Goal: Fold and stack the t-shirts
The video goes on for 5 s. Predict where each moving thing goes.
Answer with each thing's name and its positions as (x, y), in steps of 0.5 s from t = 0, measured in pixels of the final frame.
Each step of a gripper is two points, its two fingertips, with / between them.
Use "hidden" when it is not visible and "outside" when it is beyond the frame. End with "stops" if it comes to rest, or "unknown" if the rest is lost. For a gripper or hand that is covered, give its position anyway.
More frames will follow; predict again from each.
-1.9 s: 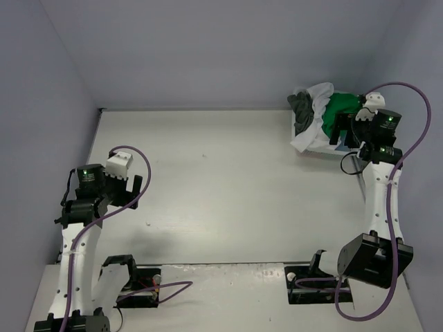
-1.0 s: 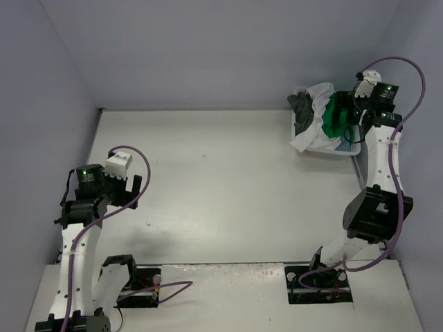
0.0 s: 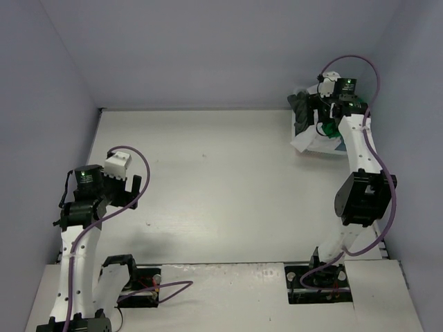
white t-shirt: (316, 120) (316, 120) (316, 121) (318, 120) (325, 118) (329, 115) (332, 102) (336, 103) (303, 140) (249, 170) (234, 169)
robot's right gripper: (309, 120)/(331, 116) (305, 127)/(323, 123) (309, 124)/(320, 122) (314, 125)/(315, 125) (321, 111)/(322, 110) (337, 83)/(339, 83) (351, 47)/(353, 46) outside (331, 39)/(333, 37) (233, 109)/(233, 108) (208, 131)/(209, 130)

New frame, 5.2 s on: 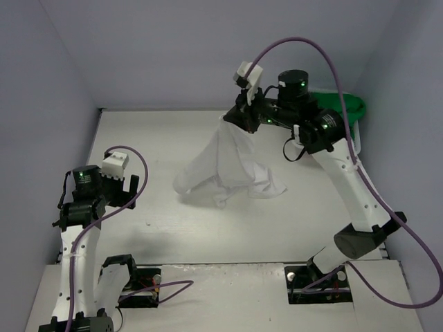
white t-shirt: (229, 169) (237, 174) (240, 177) (241, 177) (241, 177) (243, 177) (245, 177) (245, 177) (240, 167) (233, 155) (255, 167)
robot's left gripper: (107, 188)/(135, 194) (117, 187)/(143, 194) (165, 174)/(183, 189) (196, 176)/(209, 192) (210, 185)/(221, 199) (215, 191)/(226, 202) (220, 197)/(222, 199) (215, 192)/(216, 193) (184, 146)/(185, 147) (167, 129)/(169, 130) (123, 109)/(126, 111)
robot's right gripper: (222, 118)/(223, 117) (237, 112)/(238, 111) (241, 121)/(242, 120) (251, 118)/(252, 118) (253, 117)/(254, 116) (255, 119)/(256, 118) (256, 119)/(257, 119) (258, 123)/(259, 122) (265, 114)/(266, 113) (287, 107)/(288, 105) (314, 113)/(315, 111)

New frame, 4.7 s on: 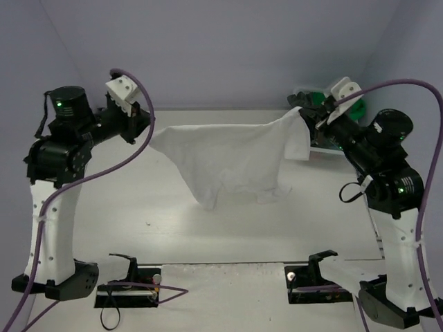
white t-shirt: (230, 154) (273, 175) (293, 182) (270, 161) (269, 156) (269, 157) (268, 160) stops
robot's left gripper: (155, 118)/(156, 119) (129, 123)/(134, 127) (178, 149)/(190, 157) (214, 153)/(224, 164) (226, 140)/(238, 152) (237, 143)/(248, 155) (224, 137)/(236, 153) (227, 145)/(238, 159) (234, 149)/(244, 163) (243, 158)/(253, 172) (247, 161)/(249, 165)
robot's right gripper: (298, 108)/(300, 107) (306, 117)/(308, 116) (296, 108)/(298, 106) (285, 82)/(286, 81) (281, 85)/(282, 84) (282, 90)/(283, 88) (280, 93)/(282, 92) (280, 93)/(282, 91) (279, 92)/(280, 91) (279, 92)/(280, 91) (282, 95)/(283, 93)

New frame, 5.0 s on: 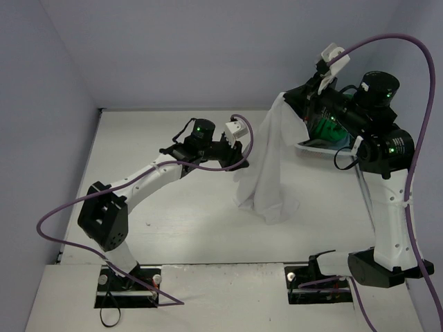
white t-shirt: (269, 163) (265, 162) (261, 162) (268, 165) (269, 165) (269, 165) (269, 165) (262, 164) (249, 161) (231, 161) (230, 174)
robot's left gripper: (247, 161)/(249, 165) (243, 165)/(245, 168) (222, 160)/(224, 162) (205, 149)/(207, 152) (211, 151)/(220, 162) (234, 166)/(242, 177) (243, 165)/(246, 169) (237, 162)/(238, 164) (200, 133)/(202, 134) (165, 124)/(167, 126) (145, 141)/(147, 144)
robot's right gripper: (282, 94)/(283, 93) (283, 94)/(284, 93) (285, 93)/(286, 92) (286, 101)/(287, 100) (285, 101)/(286, 100) (286, 99)/(287, 98) (285, 100)/(287, 98) (283, 105)/(284, 104) (286, 111)/(287, 109) (305, 115)/(307, 113) (322, 129)/(324, 128)

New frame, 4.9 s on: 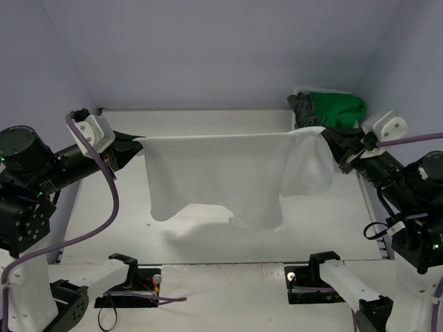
white t-shirt: (231, 172) (226, 181) (221, 189) (216, 196) (212, 195) (210, 193) (207, 189) (205, 187) stops
robot's left gripper: (148, 138)/(150, 141) (156, 151)/(158, 154) (178, 144)/(180, 145) (169, 147)/(171, 148) (152, 149)/(153, 150) (156, 143)/(157, 144) (150, 144)/(152, 145) (142, 143)/(144, 145) (134, 137)/(152, 147) (131, 152)/(149, 163) (141, 188)/(144, 190)
robot's right gripper: (321, 126)/(322, 125) (303, 128)/(304, 126) (262, 129)/(263, 128) (236, 134)/(237, 134) (240, 133)/(250, 126) (254, 132)/(257, 130) (256, 154)/(257, 153) (254, 160)/(255, 159) (245, 165)/(246, 165) (236, 171)/(237, 171) (235, 172)/(236, 171)

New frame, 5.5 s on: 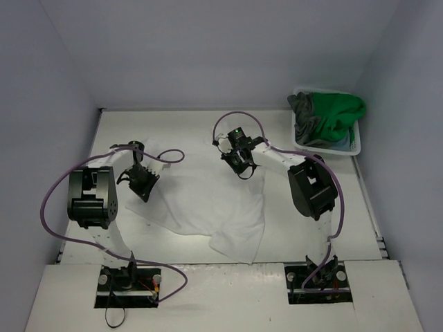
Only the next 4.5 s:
robot's left gripper: (145, 200)/(147, 201) (145, 201)/(146, 201) (137, 204)/(138, 205) (133, 215)/(134, 216) (128, 207)/(129, 207) (138, 182)/(139, 182) (152, 186)/(153, 187) (157, 184)/(158, 184) (157, 183)/(158, 184) (149, 182)/(151, 182)
robot's right gripper: (235, 172)/(236, 171) (236, 171)/(237, 170) (249, 159)/(250, 158) (251, 161)/(252, 160) (255, 167)/(256, 166) (254, 168)/(255, 167) stops

